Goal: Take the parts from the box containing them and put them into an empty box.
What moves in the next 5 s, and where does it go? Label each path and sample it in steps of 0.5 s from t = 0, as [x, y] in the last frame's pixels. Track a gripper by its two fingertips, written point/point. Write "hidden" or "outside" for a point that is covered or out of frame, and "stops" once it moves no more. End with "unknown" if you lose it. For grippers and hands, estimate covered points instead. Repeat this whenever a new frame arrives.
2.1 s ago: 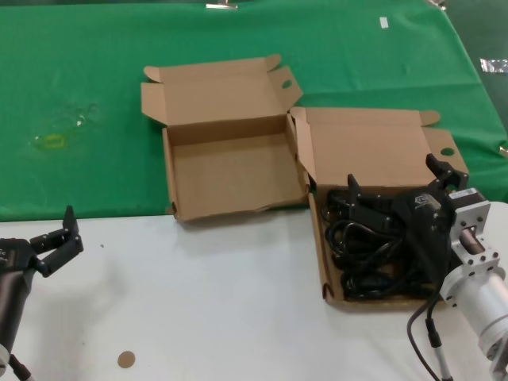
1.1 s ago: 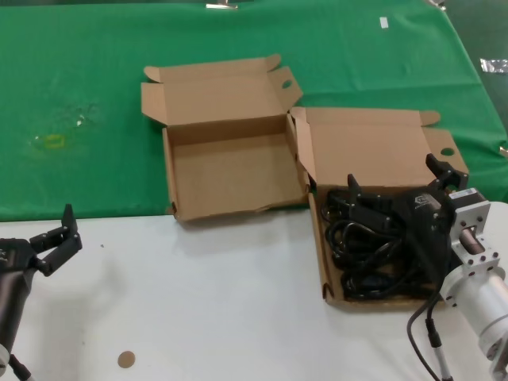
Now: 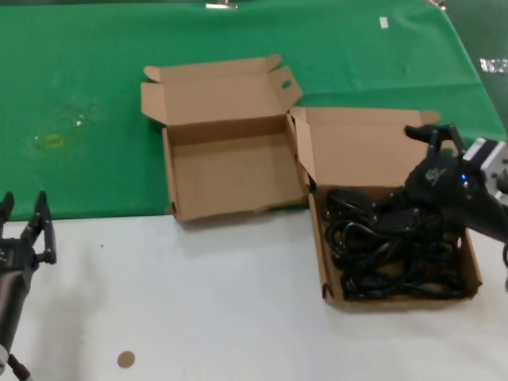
black bundled power cord: [386, 240] [386, 240] [386, 240] [386, 240] [386, 240] [387, 233] [391, 227] [348, 197] [271, 149] [221, 151] [231, 153]
robot's left gripper: [9, 201]/[50, 198] [24, 198]/[37, 197] stops
robot's right gripper: [357, 192]/[409, 131] [382, 237]/[390, 156] [409, 262]/[389, 185] [420, 270]/[394, 199] [416, 263]/[395, 205] [401, 245]/[390, 214] [400, 238]/[394, 223] [370, 199]/[366, 186] [278, 158]/[275, 145] [224, 159]/[221, 148] [232, 160]/[229, 148]

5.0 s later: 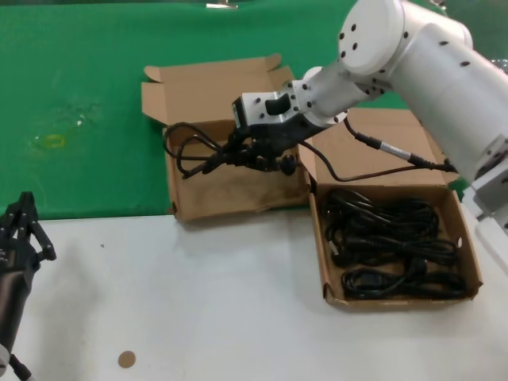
black bundled power cord: [231, 153] [232, 162] [229, 171] [225, 175] stops
robot's left gripper: [27, 197]/[34, 197] [27, 197]/[34, 197] [27, 197]/[34, 197] [27, 197]/[34, 197] [24, 198]/[37, 197] [12, 200]/[47, 198] outside/[62, 202] outside/[70, 206] stops
robot's right gripper: [232, 160]/[229, 148] [234, 159]/[231, 147] [242, 163]/[236, 138] [248, 161]/[238, 113] [234, 175]/[227, 108] [206, 186]/[219, 114] [210, 182]/[247, 118] [249, 176]/[305, 127] [314, 177]/[384, 148] [353, 180]/[428, 161] [353, 180]/[428, 161]

